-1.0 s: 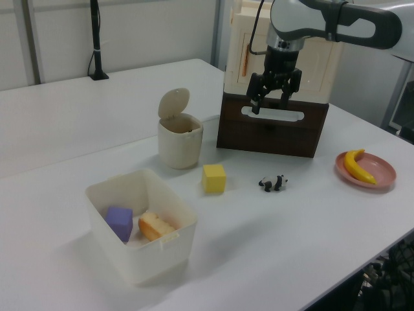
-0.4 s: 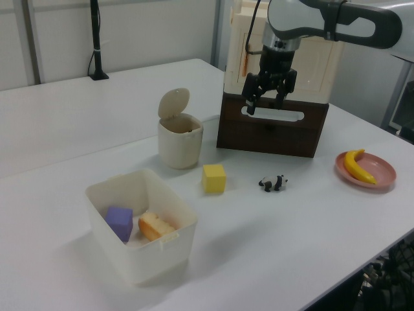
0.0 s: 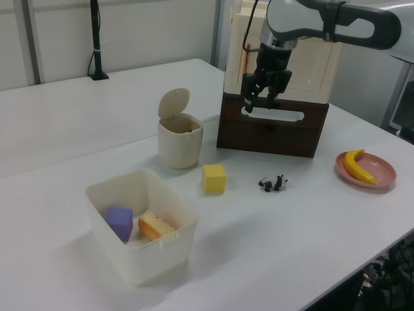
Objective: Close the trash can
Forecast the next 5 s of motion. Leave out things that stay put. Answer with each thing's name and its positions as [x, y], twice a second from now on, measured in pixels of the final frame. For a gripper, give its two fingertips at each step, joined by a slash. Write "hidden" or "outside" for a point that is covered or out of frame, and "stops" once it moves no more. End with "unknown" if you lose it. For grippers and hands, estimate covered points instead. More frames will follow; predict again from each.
cream trash can lid: [174, 104] [174, 104] [174, 104] [174, 104] [174, 104] [174, 104] [174, 104] [176, 106] [178, 112] [180, 123] [180, 123]
gripper: [268, 107]/[249, 111] [248, 107]/[248, 107] [220, 89]/[219, 89] [191, 72]/[191, 72] [183, 67]/[183, 67] [179, 73]/[179, 73] [178, 86]/[178, 86] [178, 91]/[178, 91] [182, 104]/[182, 104] [187, 124]/[187, 124] [188, 123]/[188, 123]

